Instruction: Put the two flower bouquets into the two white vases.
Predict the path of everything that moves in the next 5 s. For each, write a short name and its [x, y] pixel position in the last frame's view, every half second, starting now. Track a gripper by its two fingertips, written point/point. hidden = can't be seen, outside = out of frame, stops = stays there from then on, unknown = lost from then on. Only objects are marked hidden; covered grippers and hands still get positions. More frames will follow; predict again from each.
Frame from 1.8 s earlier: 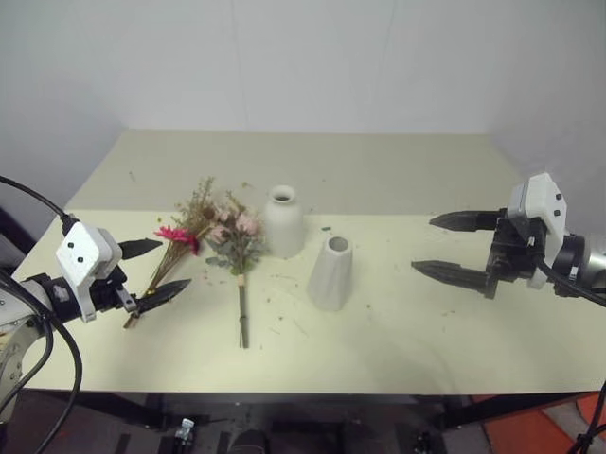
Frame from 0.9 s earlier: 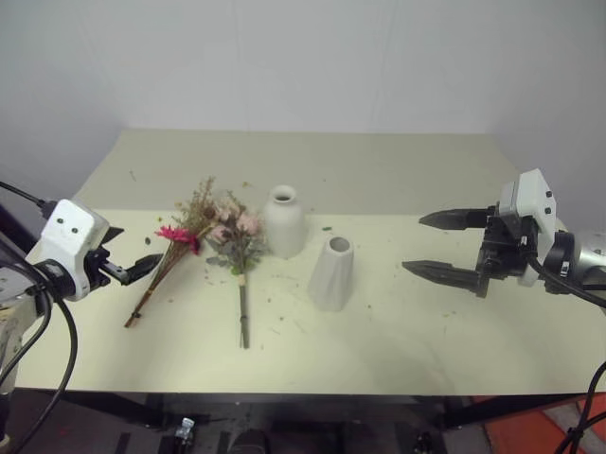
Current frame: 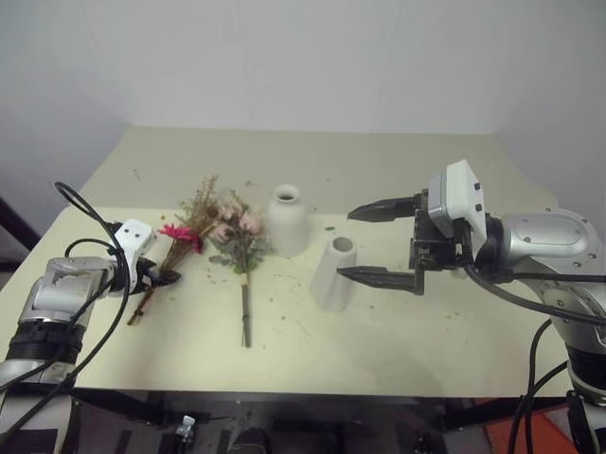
dried bouquet with magenta daisies: [183, 237] [165, 219] [120, 133] [103, 33] [171, 51] [208, 57] [245, 72] [271, 84] [292, 96] [329, 118] [329, 119]
left gripper: [140, 259]/[182, 275] [141, 251]/[162, 259] [127, 173]/[136, 174] [141, 75]/[149, 72] [210, 91]/[216, 88] [241, 95]/[247, 92] [268, 122]/[275, 120] [283, 140]/[289, 140] [294, 153]/[300, 154] [287, 150]/[312, 169] [242, 160]/[267, 181]
right gripper: [347, 217]/[336, 270] [345, 215]/[335, 269] [345, 211]/[332, 265] [345, 207]/[326, 258] [347, 205]/[322, 253] [354, 202]/[325, 246] [371, 189]/[337, 228] [367, 190]/[334, 230] [362, 188]/[330, 231] [364, 189]/[332, 231] [362, 194]/[332, 234]

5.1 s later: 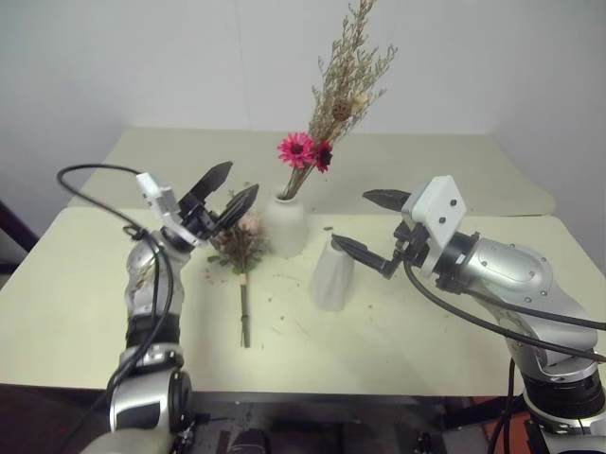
bouquet with pale pink roses: [239, 253] [241, 252] [241, 252] [246, 250] [238, 224] [194, 116] [249, 80] [303, 45] [329, 55] [350, 75] [365, 90]
left gripper: [233, 162]/[259, 184] [225, 214]/[257, 221] [218, 270]/[252, 282] [235, 275]/[252, 280] [236, 254]/[244, 256] [210, 165]/[218, 166] [261, 137]/[269, 139] [313, 108]/[319, 112] [336, 124]/[342, 129] [353, 151]/[358, 155] [362, 166]/[368, 171]
right gripper: [362, 195]/[331, 235] [360, 200]/[331, 240] [362, 209]/[344, 256] [365, 206]/[345, 250] [372, 211]/[352, 257] [395, 232]/[375, 274] [428, 245]/[402, 284] [460, 258]/[430, 293] [466, 264]/[434, 298] [467, 262]/[434, 295] [465, 260]/[431, 293]

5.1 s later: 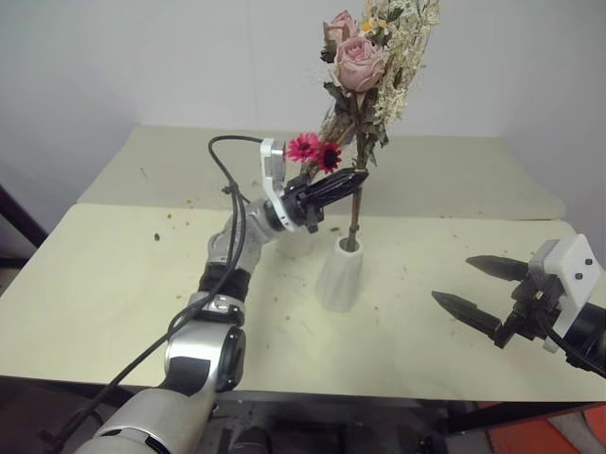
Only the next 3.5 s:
bouquet with pale pink roses: [368, 93] [379, 108] [382, 120] [385, 143] [368, 159] [361, 206] stops
left gripper: [364, 168]/[369, 173] [366, 183]/[372, 188] [365, 192]/[371, 199] [362, 211]/[367, 218] [347, 216]/[346, 261] [287, 192]/[294, 238] [209, 217]/[220, 267] [159, 213]/[181, 263]
right gripper: [465, 260]/[431, 292] [468, 258]/[433, 291] [466, 258]/[431, 291] [465, 257]/[431, 289] [465, 262]/[432, 294] [462, 258]/[430, 291] [498, 257]/[468, 293] [504, 236]/[479, 275]

